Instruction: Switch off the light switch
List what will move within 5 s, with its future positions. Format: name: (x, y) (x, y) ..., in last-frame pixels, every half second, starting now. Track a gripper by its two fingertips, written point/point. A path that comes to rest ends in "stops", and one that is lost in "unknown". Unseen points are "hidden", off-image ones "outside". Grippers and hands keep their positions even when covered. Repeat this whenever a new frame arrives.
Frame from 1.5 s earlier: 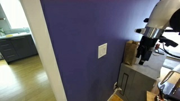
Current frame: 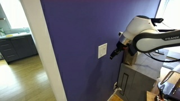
gripper: (116, 55)/(111, 59) (110, 55)/(107, 58) (107, 56)/(106, 56) (106, 55)/(106, 55) (104, 54)/(104, 54) (102, 55)/(102, 55) (102, 55)/(102, 55) (103, 59)/(103, 59) (109, 58)/(109, 58) (110, 54)/(110, 54) (109, 51)/(109, 51)

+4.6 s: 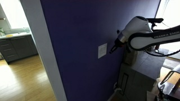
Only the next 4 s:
gripper: (110, 53)/(110, 53) (109, 50)/(109, 50) (107, 49)/(107, 49) (106, 49)/(106, 49) (105, 49)/(105, 49) (105, 50)/(105, 50) (111, 50)/(109, 52) (122, 45)/(118, 49) (130, 44)/(126, 47)

